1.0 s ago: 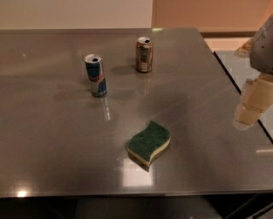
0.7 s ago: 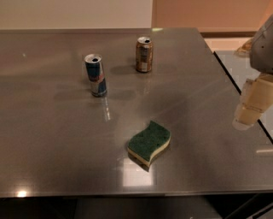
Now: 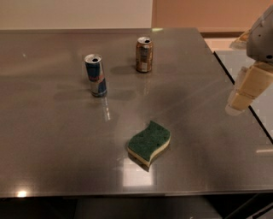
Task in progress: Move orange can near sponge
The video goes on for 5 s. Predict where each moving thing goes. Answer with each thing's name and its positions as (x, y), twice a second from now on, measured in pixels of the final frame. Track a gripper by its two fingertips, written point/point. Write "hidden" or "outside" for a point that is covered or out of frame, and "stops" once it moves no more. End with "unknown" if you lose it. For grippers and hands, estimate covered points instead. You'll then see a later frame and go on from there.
robot gripper: (232, 111)/(232, 45) (221, 95)/(226, 37) (210, 80)/(220, 28) (199, 70)/(213, 24) (185, 62)/(202, 23) (170, 58)/(190, 24) (158, 56)/(179, 26) (149, 56)/(170, 28) (142, 57)/(163, 30) (140, 58)/(158, 33) (138, 58)/(153, 36)

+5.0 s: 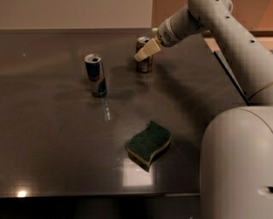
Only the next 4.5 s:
orange can: (144, 54) (145, 53) (148, 51) (153, 58) (160, 68) (164, 79) (168, 89) (170, 95) (169, 100) (168, 102)
robot gripper: (138, 58)/(153, 36) (141, 53)/(150, 40) (145, 51)/(152, 41) (150, 59)/(157, 46) (158, 70)/(164, 56) (163, 81)/(168, 65) (168, 92)/(172, 75) (169, 99)/(174, 80) (169, 104)/(173, 84) (169, 106)/(173, 86)

